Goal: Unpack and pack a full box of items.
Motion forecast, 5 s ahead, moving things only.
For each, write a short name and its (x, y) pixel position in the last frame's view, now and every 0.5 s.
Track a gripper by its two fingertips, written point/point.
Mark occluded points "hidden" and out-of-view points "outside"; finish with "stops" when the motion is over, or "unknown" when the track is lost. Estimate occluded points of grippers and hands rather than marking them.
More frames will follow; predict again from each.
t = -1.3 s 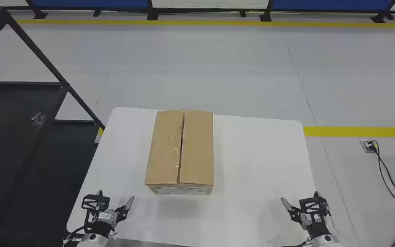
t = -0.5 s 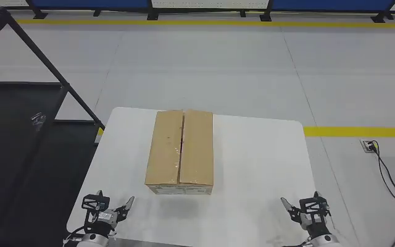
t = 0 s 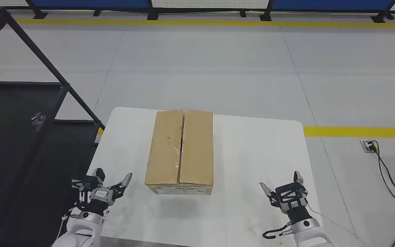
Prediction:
brown cardboard box: (181, 153) (181, 153) (181, 153) (181, 153) (181, 153) (187, 153) (192, 153) (196, 152) (201, 149) (202, 149) (204, 148)
robot's left gripper: (96, 170)/(132, 174) (95, 163)/(133, 167) (102, 155)/(139, 158) (107, 152)/(142, 153) (116, 152)/(151, 155) (125, 151)/(159, 157) (133, 155)/(166, 163) (140, 157)/(173, 168) (155, 155)/(186, 170) (150, 158)/(181, 172) (158, 161)/(188, 180)
robot's right gripper: (258, 185)/(297, 172) (248, 179)/(288, 165) (245, 170)/(285, 159) (245, 166)/(284, 158) (244, 167)/(283, 158) (244, 168)/(282, 160) (247, 169)/(285, 162) (246, 168)/(284, 161) (257, 166)/(295, 163) (267, 163)/(305, 164) (264, 165)/(302, 166)

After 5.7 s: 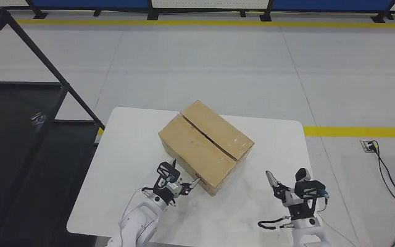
brown cardboard box: (206, 146) (206, 145) (206, 145) (207, 144) (208, 141) (209, 139) (210, 137) (210, 137) (211, 137) stops
clear tape strip: (180, 113) (179, 114) (179, 114) (178, 114) (176, 116) (175, 118) (175, 119) (175, 119) (175, 120) (175, 123) (175, 124)
robot's left gripper: (171, 158)/(201, 179) (158, 151)/(189, 168) (110, 151)/(144, 151) (109, 150)/(144, 151) (109, 151)/(143, 151) (106, 152)/(141, 152) (103, 152)/(138, 150) (121, 138)/(156, 141) (141, 136)/(173, 145) (140, 139)/(173, 150) (115, 140)/(150, 142)
robot's right gripper: (264, 173)/(302, 170) (232, 194)/(267, 174) (211, 193)/(244, 171) (214, 181)/(248, 164) (225, 174)/(261, 161) (235, 169)/(270, 159) (246, 162)/(284, 157) (261, 163)/(299, 160) (269, 168)/(308, 166) (266, 166)/(305, 164) (265, 169)/(305, 165)

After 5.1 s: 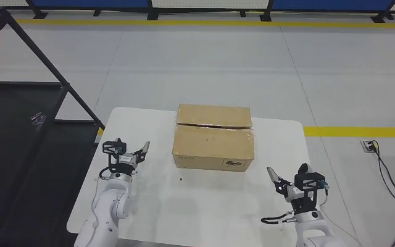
clear tape strip: (175, 124) (175, 124) (174, 124) (171, 121) (166, 117) (159, 118) (147, 123) (133, 129) (129, 132) (131, 133) (133, 134)
robot's left gripper: (115, 140)/(150, 142) (125, 126)/(158, 133) (146, 118)/(176, 130) (146, 113)/(176, 125) (133, 110)/(167, 115) (119, 112)/(155, 113) (104, 124)/(141, 121) (86, 138)/(122, 130) (68, 150)/(104, 138) (59, 154)/(96, 140) (69, 146)/(106, 134)
robot's right gripper: (265, 169)/(305, 165) (269, 171)/(308, 168) (283, 178)/(323, 180) (286, 179)/(327, 181) (287, 178)/(328, 181) (283, 175)/(324, 176) (277, 171)/(318, 170) (271, 168)/(312, 164) (263, 167)/(303, 160) (259, 169)/(298, 160) (254, 169)/(292, 158)

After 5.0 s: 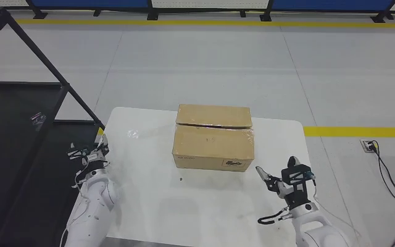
brown cardboard box: (213, 138) (213, 138) (213, 138) (213, 138) (210, 139) (208, 139) (205, 140) stops
robot's left gripper: (69, 146)/(106, 134) (95, 136)/(132, 140) (108, 137)/(145, 143) (104, 137)/(141, 141) (106, 138)/(143, 143) (100, 139)/(137, 143) (101, 136)/(137, 140) (104, 135)/(140, 139) stops
robot's right gripper: (254, 169)/(292, 158) (251, 147)/(279, 138) (248, 136)/(269, 135) (253, 117)/(268, 126) (254, 108)/(262, 123) (239, 110)/(246, 124) (238, 119)/(244, 129) (245, 121)/(251, 128) (247, 122)/(250, 130) (246, 127)/(244, 133) (253, 141)/(238, 141)

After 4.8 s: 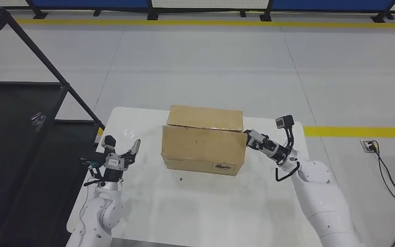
robot's left gripper: (105, 137)/(140, 141) (115, 136)/(148, 147) (134, 146)/(163, 168) (136, 148)/(164, 171) (136, 149)/(164, 171) (136, 149)/(165, 172) (137, 151)/(165, 174) (139, 153)/(167, 177) (138, 153)/(167, 175) (142, 154)/(170, 178) (138, 156)/(167, 179)
robot's right gripper: (252, 132)/(241, 135) (246, 168)/(235, 157) (230, 199)/(230, 176) (251, 130)/(237, 140) (245, 124)/(234, 141) (241, 113)/(232, 137) (243, 90)/(234, 113) (235, 78)/(235, 99) (234, 78)/(234, 99) (231, 73)/(234, 95) (235, 80)/(240, 104)

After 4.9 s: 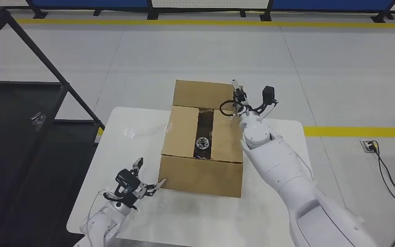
robot's left gripper: (138, 156)/(167, 179) (135, 154)/(165, 176) (108, 147)/(143, 159) (103, 146)/(138, 157) (104, 146)/(139, 159) (116, 149)/(150, 167) (133, 144)/(167, 165) (135, 130)/(171, 145) (108, 133)/(146, 139) (99, 145)/(136, 149) (101, 146)/(137, 152)
robot's right gripper: (234, 79)/(239, 103) (240, 80)/(243, 104) (211, 86)/(213, 103) (195, 99)/(205, 112) (184, 116)/(201, 129) (187, 109)/(195, 128) (180, 102)/(186, 119) (160, 105)/(171, 117) (166, 108)/(175, 115) (191, 102)/(194, 109) (193, 111)/(196, 115)

